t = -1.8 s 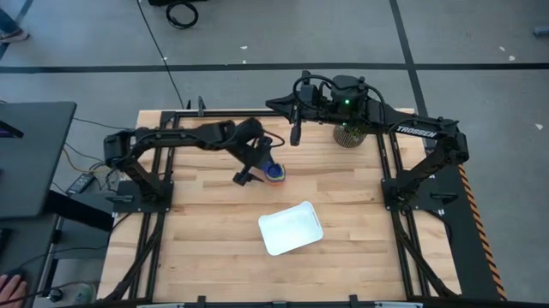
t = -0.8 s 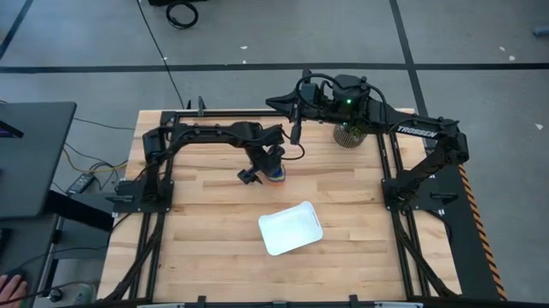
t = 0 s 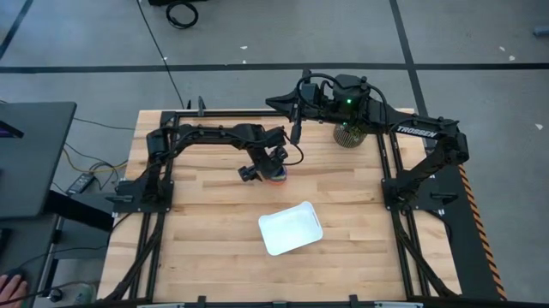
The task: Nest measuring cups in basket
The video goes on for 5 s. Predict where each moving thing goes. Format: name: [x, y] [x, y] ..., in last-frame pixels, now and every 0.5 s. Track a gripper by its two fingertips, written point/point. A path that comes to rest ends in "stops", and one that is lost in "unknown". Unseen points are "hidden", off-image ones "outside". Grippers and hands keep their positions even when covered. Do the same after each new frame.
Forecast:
robot's left gripper: [277, 173]/[261, 182] [275, 173]/[264, 179] [273, 172]/[266, 176] stops
robot's right gripper: [266, 101]/[266, 100] [266, 101]/[266, 100] [266, 101]/[266, 100] [266, 101]/[266, 100] [266, 101]/[266, 100] [266, 101]/[266, 100] [266, 101]/[266, 100] [277, 129]/[277, 128] [298, 127]/[298, 125] [312, 136]/[312, 135] [316, 138]/[316, 136]

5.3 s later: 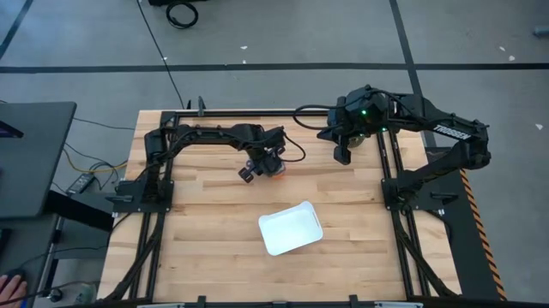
robot's left gripper: [269, 171]/[266, 174] [267, 172]/[266, 174] [268, 171]/[266, 172] [272, 164]/[270, 166] [267, 162]/[266, 165] [260, 164]/[258, 166] [259, 164]/[258, 166] [261, 168]/[259, 171] [261, 165]/[260, 167] [268, 162]/[266, 164] [270, 160]/[260, 166]
robot's right gripper: [317, 138]/[317, 137] [317, 138]/[317, 137] [317, 138]/[317, 137] [317, 138]/[317, 137] [317, 138]/[317, 137] [319, 139]/[319, 138] [322, 137]/[322, 136] [308, 125]/[309, 123] [298, 104]/[299, 103] [297, 93]/[298, 92] [297, 93]/[298, 92]

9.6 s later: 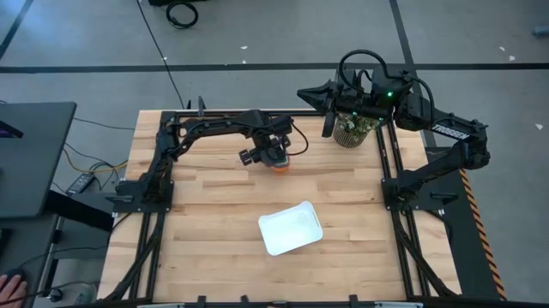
robot's left gripper: [273, 158]/[264, 162] [275, 152]/[269, 157] [271, 147]/[265, 155] [272, 146]/[263, 156] [273, 146]/[263, 156] [274, 149]/[265, 158] [274, 153]/[267, 158] [273, 153]/[267, 158] [272, 150]/[266, 156] [270, 153]/[264, 158] [271, 155]/[265, 160]

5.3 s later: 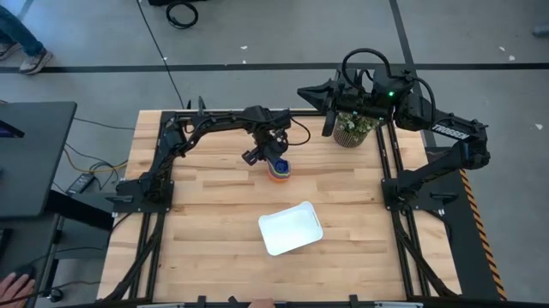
stack of colorful measuring cups: [279, 169] [280, 174] [281, 174] [282, 174] [282, 175] [283, 175] [283, 176] [284, 177] [285, 179] stops
robot's left gripper: [272, 156]/[266, 161] [273, 161]/[267, 166] [275, 159]/[269, 164] [275, 160]/[269, 165] [275, 160]/[269, 165] [275, 160]/[270, 165] [275, 160]/[270, 166] [275, 164]/[270, 169] [274, 170]/[269, 174] [278, 167]/[273, 173] [279, 165]/[274, 172]

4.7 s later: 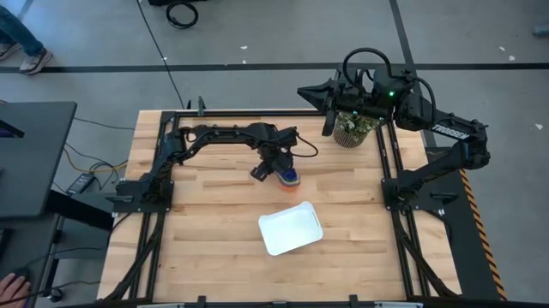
stack of colorful measuring cups: [288, 178] [290, 179] [291, 179] [293, 180] [292, 182] [290, 179] [288, 176] [287, 175] [287, 175] [290, 181] [294, 188]
robot's left gripper: [277, 166]/[272, 172] [279, 166]/[274, 172] [279, 166]/[275, 173] [279, 169]/[275, 174] [277, 170]/[273, 176] [275, 169]/[272, 175] [273, 166]/[270, 173] [270, 169]/[268, 176] [268, 170]/[267, 177] [265, 175]/[264, 182] [268, 191]/[268, 199]
robot's right gripper: [298, 91]/[298, 89] [298, 91]/[298, 89] [298, 91]/[298, 89] [298, 91]/[298, 89] [298, 91]/[298, 89] [298, 90]/[298, 89] [298, 90]/[298, 89] [303, 122]/[304, 121] [336, 140]/[336, 138] [349, 144]/[349, 143] [349, 146]/[348, 145]

